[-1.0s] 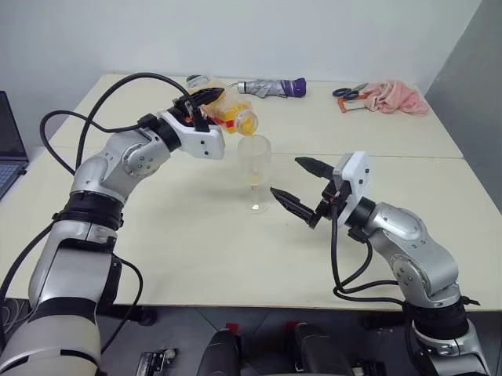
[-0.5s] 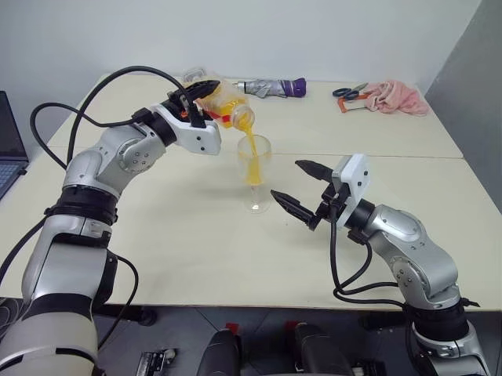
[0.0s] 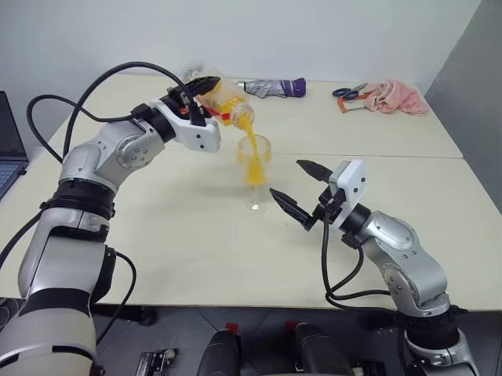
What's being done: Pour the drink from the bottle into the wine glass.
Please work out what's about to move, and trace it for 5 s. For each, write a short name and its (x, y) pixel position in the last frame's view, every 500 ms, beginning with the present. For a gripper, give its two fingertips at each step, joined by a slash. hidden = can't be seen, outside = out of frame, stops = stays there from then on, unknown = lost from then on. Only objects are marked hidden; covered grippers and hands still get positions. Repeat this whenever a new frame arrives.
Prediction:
clear plastic juice bottle: (214, 94) (210, 88) (209, 84) (210, 83) (213, 85) (192, 112) (171, 140) (155, 160) (155, 165) stops
left gripper: (220, 78)/(208, 110) (215, 73)/(203, 104) (215, 69)/(203, 100) (217, 68)/(204, 100) (219, 70)/(206, 101) (188, 104)/(193, 123) (157, 138)/(179, 146) (136, 162)/(168, 162) (136, 170)/(171, 170) (127, 183)/(173, 183) (115, 204)/(163, 204)
right gripper: (269, 188)/(296, 161) (264, 201)/(289, 174) (264, 200)/(289, 172) (263, 200)/(289, 173) (262, 202)/(288, 175) (258, 209)/(280, 178) (254, 216)/(272, 181) (248, 217)/(265, 182) (246, 216)/(264, 180) (260, 221)/(278, 189) (297, 214)/(322, 197)

